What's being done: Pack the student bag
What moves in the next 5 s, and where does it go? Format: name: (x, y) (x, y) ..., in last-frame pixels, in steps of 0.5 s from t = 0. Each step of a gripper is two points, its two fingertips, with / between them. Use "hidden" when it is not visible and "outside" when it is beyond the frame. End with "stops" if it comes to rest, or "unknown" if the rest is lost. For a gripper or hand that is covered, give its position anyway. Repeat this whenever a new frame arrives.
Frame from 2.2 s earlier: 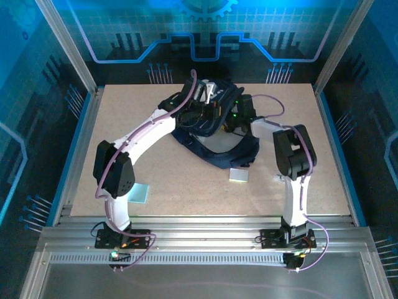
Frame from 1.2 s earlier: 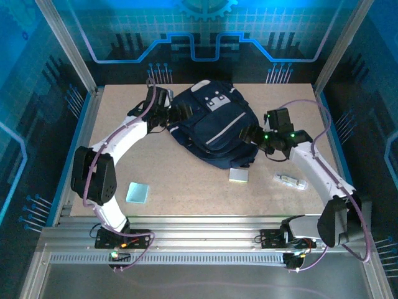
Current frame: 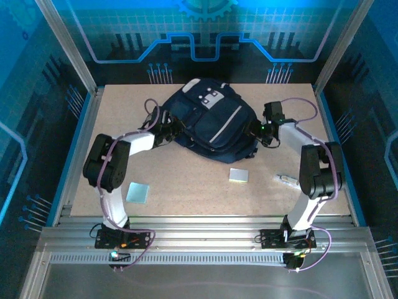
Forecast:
navy blue backpack: (210, 120) (208, 121) (208, 121) (208, 121) (207, 120) (207, 119) (203, 117) (202, 114) (202, 112) (200, 108) (199, 108)
robot's left gripper: (182, 128)/(182, 127) (184, 138)/(193, 130) (191, 135)/(191, 135) (192, 132)/(193, 131) (193, 132)/(193, 131) (194, 130)/(194, 130) (193, 127)/(193, 127) (188, 139)/(194, 128) (179, 137)/(184, 129) (181, 138)/(185, 129) (180, 141)/(185, 133)
robot's right gripper: (246, 131)/(256, 138) (249, 111)/(262, 118) (239, 131)/(254, 135) (202, 151)/(212, 152) (195, 145)/(204, 146) (198, 139)/(209, 138) (206, 133)/(208, 133) (210, 129)/(212, 129) (200, 130)/(210, 129) (195, 126)/(205, 126) (201, 127)/(201, 127)

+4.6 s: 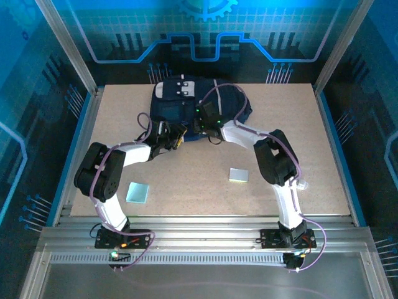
navy blue backpack: (199, 108) (199, 108) (201, 109) (200, 111) (200, 114) (201, 115) (196, 116) stops
robot's left gripper: (181, 139)/(185, 130) (179, 141)/(184, 132) (178, 137)/(182, 126) (179, 130)/(182, 118) (188, 133)/(190, 123) (189, 130)/(190, 129) (185, 132)/(185, 131) (179, 123)/(182, 119) (163, 123)/(171, 110) (178, 135)/(182, 128) (181, 134)/(182, 133)
robot's right gripper: (196, 125)/(203, 124) (201, 128)/(201, 128) (199, 130)/(199, 130) (194, 134)/(194, 134) (191, 140)/(192, 140) (210, 144)/(210, 144) (236, 138)/(236, 138) (221, 142)/(221, 141) (190, 144)/(190, 144) (186, 146)/(186, 146) (211, 146)/(211, 146)

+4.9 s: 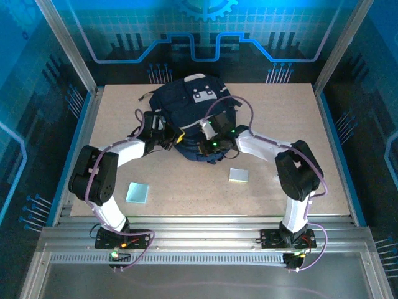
robot's left gripper: (182, 134)/(182, 134) (177, 135)/(178, 134) (170, 126)/(171, 125) (160, 125)/(168, 113) (173, 142)/(181, 129) (180, 139)/(180, 139) (178, 136)/(178, 136) (177, 136)/(177, 135) (167, 137)/(174, 128) (155, 138)/(160, 132) (163, 147)/(165, 145)
robot's right gripper: (202, 149)/(202, 149) (233, 132)/(234, 132) (218, 148)/(219, 148) (192, 147)/(192, 147) (186, 149)/(186, 149) (198, 152)/(199, 152) (227, 129)/(228, 129) (229, 127)/(230, 127) (229, 120)/(241, 121) (203, 127)/(214, 127) (193, 134)/(204, 135)

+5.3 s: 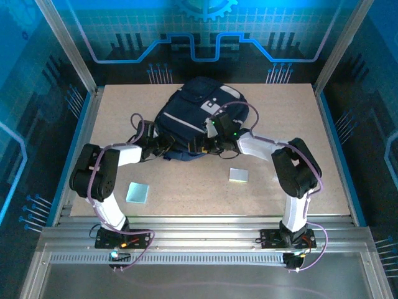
navy blue backpack: (200, 118) (205, 118) (204, 118) (203, 117) (203, 117) (201, 117) (200, 117) (199, 116) (201, 117) (207, 124) (213, 131)
robot's left gripper: (171, 143)/(173, 141) (172, 143)/(179, 138) (189, 140)/(200, 139) (196, 141)/(208, 142) (195, 143)/(203, 144) (193, 144)/(203, 146) (196, 147)/(196, 147) (194, 145)/(195, 145) (182, 141)/(182, 141) (200, 143)/(201, 143) (220, 148)/(220, 148)
robot's right gripper: (190, 149)/(201, 150) (208, 135)/(219, 137) (213, 129)/(220, 132) (211, 130)/(213, 131) (210, 131)/(211, 132) (209, 131)/(210, 133) (207, 131)/(210, 133) (205, 131)/(205, 131) (210, 129)/(210, 129) (223, 116)/(231, 121) (236, 128)/(246, 135)

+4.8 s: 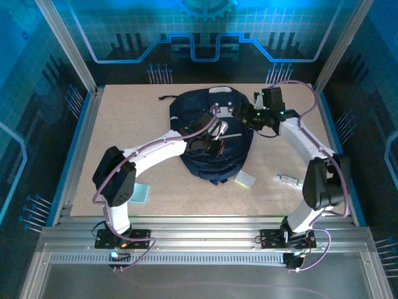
navy blue backpack: (213, 131) (212, 131) (211, 131) (211, 131) (209, 130) (207, 129) (206, 129) (206, 127) (196, 125) (196, 122) (197, 121)
robot's left gripper: (219, 148)/(219, 149) (216, 150)/(221, 152) (208, 155)/(224, 156) (204, 156)/(221, 158) (199, 153)/(216, 156) (198, 150)/(214, 151) (204, 153)/(204, 153) (177, 147)/(178, 147) (183, 144)/(184, 144) (205, 144)/(205, 144) (202, 148)/(202, 148)
robot's right gripper: (233, 114)/(243, 121) (237, 136)/(246, 143) (232, 135)/(238, 140) (234, 136)/(242, 141) (229, 145)/(232, 146) (228, 137)/(228, 137) (225, 135)/(225, 135) (231, 132)/(231, 132) (225, 116)/(233, 122) (223, 122)/(232, 130) (216, 128)/(216, 129)

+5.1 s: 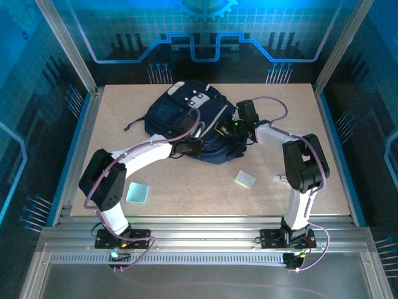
pale yellow sticky note pad: (245, 179) (245, 179) (245, 179) (245, 179) (247, 175) (251, 167) (255, 159) (265, 155) (271, 151) (259, 141) (232, 130)
robot's left gripper: (196, 146)/(196, 146) (167, 138)/(187, 139) (179, 128)/(198, 125) (181, 131)/(199, 128) (179, 132)/(197, 128) (179, 131)/(198, 128) (191, 118)/(210, 120) (209, 129)/(222, 137) (214, 137)/(214, 137) (211, 124)/(211, 124) (209, 121)/(209, 121)
robot's right gripper: (217, 128)/(217, 129) (216, 121)/(226, 128) (236, 154)/(256, 160) (236, 178)/(258, 182) (234, 173)/(253, 180) (240, 176)/(253, 180) (248, 160)/(258, 164) (267, 146)/(275, 152) (267, 147)/(274, 152) (256, 137)/(263, 142) (221, 123)/(228, 128)

